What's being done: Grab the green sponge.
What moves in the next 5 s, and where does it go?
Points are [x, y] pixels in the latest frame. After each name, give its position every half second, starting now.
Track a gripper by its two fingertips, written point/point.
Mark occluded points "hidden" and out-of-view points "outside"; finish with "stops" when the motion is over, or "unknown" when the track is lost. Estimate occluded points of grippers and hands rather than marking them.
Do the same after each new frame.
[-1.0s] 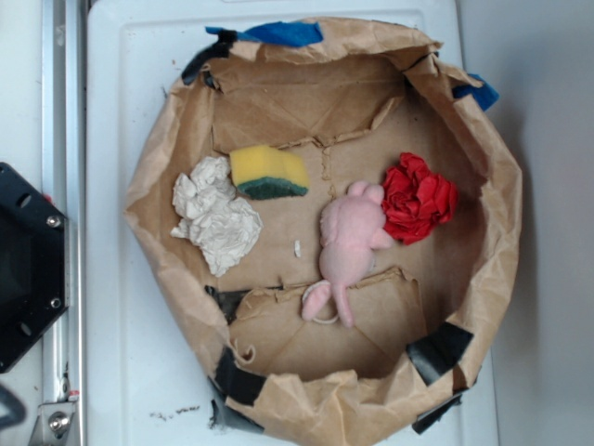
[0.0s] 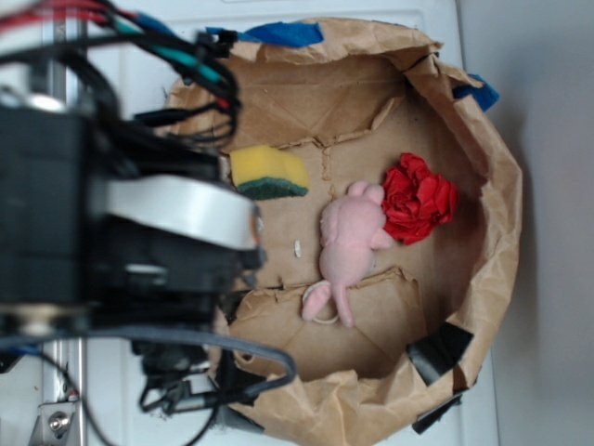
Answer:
black robot gripper: [172, 302]/[172, 228] [193, 269]/[191, 197] [215, 236]/[211, 166] [234, 209]/[229, 141] [246, 207]/[239, 140] [258, 205]/[250, 140] [267, 200]/[260, 138] [268, 200]/[261, 138] [261, 200]/[256, 143] [261, 194]/[257, 151] [253, 186]/[252, 151]

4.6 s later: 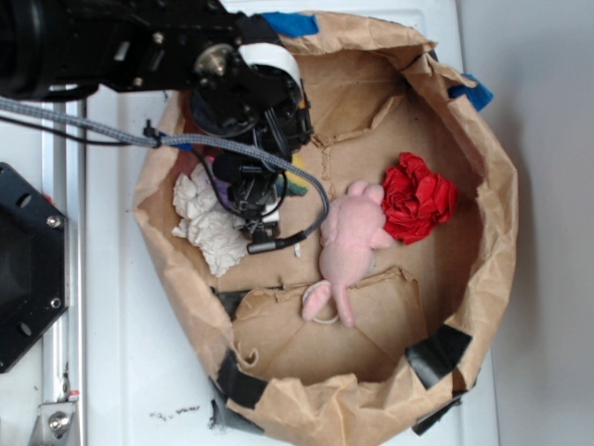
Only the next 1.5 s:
yellow and green sponge: [266, 172] [261, 167] [267, 162] [286, 158]
black robot gripper: [261, 193]/[257, 152] [252, 185]/[251, 151] [256, 178]/[257, 148] [277, 175]/[277, 144]

